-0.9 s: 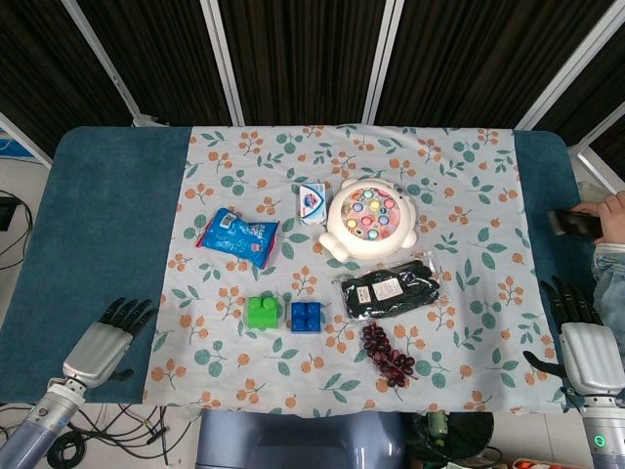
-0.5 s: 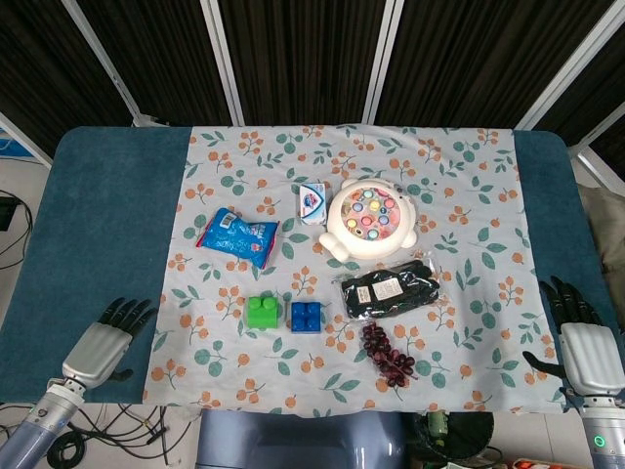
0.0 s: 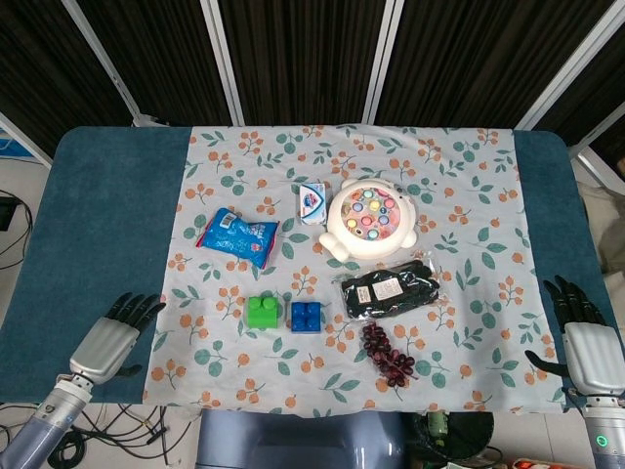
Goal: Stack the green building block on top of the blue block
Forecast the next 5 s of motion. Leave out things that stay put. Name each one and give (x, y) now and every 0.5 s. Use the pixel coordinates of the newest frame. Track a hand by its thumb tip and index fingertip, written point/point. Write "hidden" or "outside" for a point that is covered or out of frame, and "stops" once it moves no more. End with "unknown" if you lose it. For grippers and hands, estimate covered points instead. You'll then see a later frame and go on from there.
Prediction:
green building block: (263, 313) (263, 313) (263, 313) (263, 312) (265, 309) (272, 301) (287, 294) (296, 296) (305, 298) stops
left robot hand: (142, 366)/(165, 304) (186, 340)/(207, 278) (228, 331)/(248, 279) (251, 331)/(266, 294) (255, 325)/(269, 291) (263, 317)/(276, 283) (279, 310)/(291, 275) (288, 313)/(298, 277) (296, 317)/(307, 280) (297, 319)/(311, 282) (297, 321)/(312, 283)

